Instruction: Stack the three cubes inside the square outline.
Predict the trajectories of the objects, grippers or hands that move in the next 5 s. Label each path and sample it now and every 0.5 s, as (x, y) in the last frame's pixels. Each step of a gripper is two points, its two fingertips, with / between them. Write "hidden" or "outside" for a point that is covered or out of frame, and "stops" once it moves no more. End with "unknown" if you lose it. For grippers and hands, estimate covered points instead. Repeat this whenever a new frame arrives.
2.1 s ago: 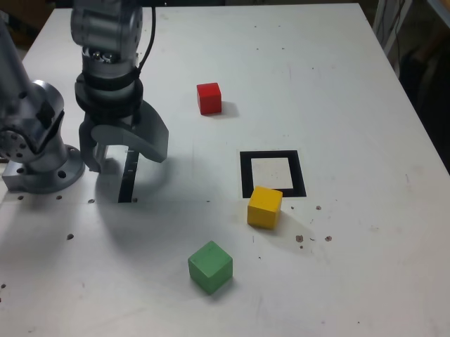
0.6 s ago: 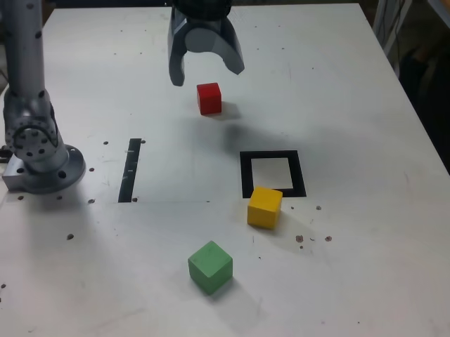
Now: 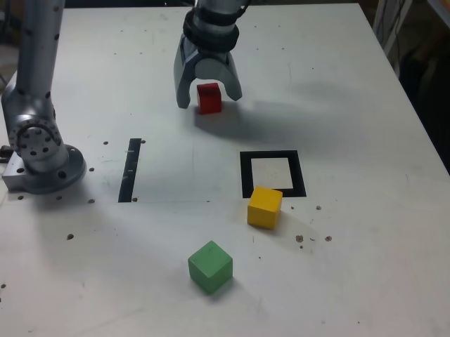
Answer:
red cube: (210, 99) (210, 99) (212, 98) (219, 100) (243, 118) (262, 150) (265, 160) (265, 163) (265, 163) (265, 163) hidden
gripper: (229, 108)/(186, 101) (224, 108)/(194, 105) (222, 109)/(203, 108) (222, 104)/(206, 102) (254, 127)/(236, 125) (269, 160)/(251, 157) (295, 173)/(253, 165) (300, 173)/(243, 160) (295, 158)/(226, 139) (302, 220)/(240, 196) (292, 232)/(240, 212)

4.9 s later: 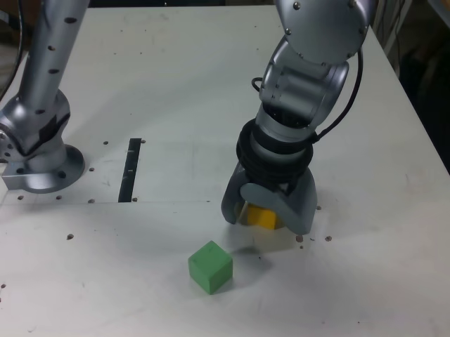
yellow cube: (265, 208) (265, 208) (263, 207) (259, 186) (256, 133) (260, 137) (263, 140) stops
gripper: (296, 235)/(242, 213) (271, 225)/(242, 213) (265, 215)/(249, 210) (260, 193)/(247, 189) (257, 142)/(244, 140) (264, 156)/(252, 154) (270, 150)/(254, 148) (305, 151)/(245, 144) (303, 137)/(234, 125) (242, 259)/(178, 209) (237, 303)/(184, 257)

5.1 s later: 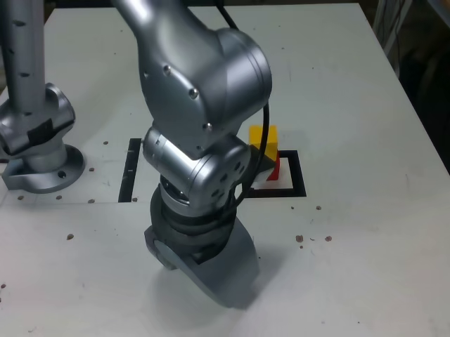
green cube: hidden (210, 267) (206, 267) (204, 252) (243, 148) (254, 100) (256, 114) (267, 157) (281, 206) (284, 214) (284, 214)
gripper: (236, 300)/(185, 257) (225, 281)/(192, 255) (213, 274)/(197, 260) (204, 252)/(196, 245) (242, 149)/(232, 145) (250, 105)/(241, 104) (252, 121)/(241, 120) (301, 130)/(247, 122) (304, 125)/(241, 116) (291, 151)/(219, 138) (319, 205)/(249, 184)

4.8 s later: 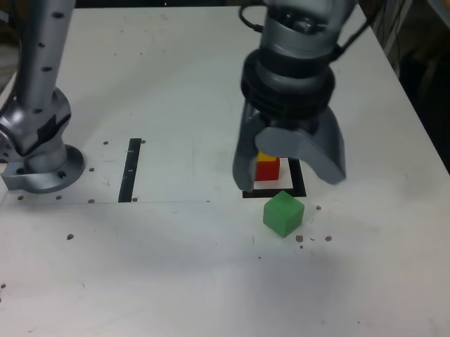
green cube: (284, 214) (284, 214) (284, 214) (284, 214) (285, 215) (288, 197) (287, 147) (260, 99) (258, 111) (262, 119) (259, 123)
gripper: (326, 190)/(251, 175) (309, 219)/(247, 184) (313, 235)/(259, 197) (306, 230)/(270, 207) (296, 224)/(273, 210) (285, 217)/(279, 213) (298, 134)/(290, 130) (256, 99)/(249, 98) (251, 111)/(243, 110) (270, 126)/(248, 121) (296, 135)/(241, 122)

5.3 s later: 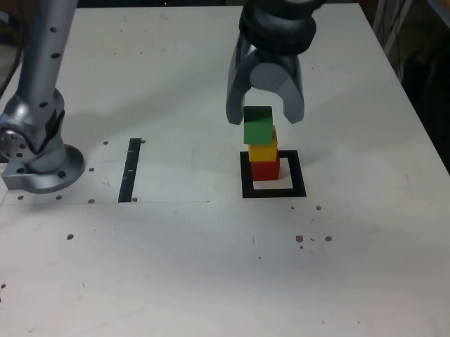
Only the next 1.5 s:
gripper: (302, 127)/(239, 114) (233, 94)/(163, 82) (178, 121)/(110, 115) (133, 160)/(71, 145)

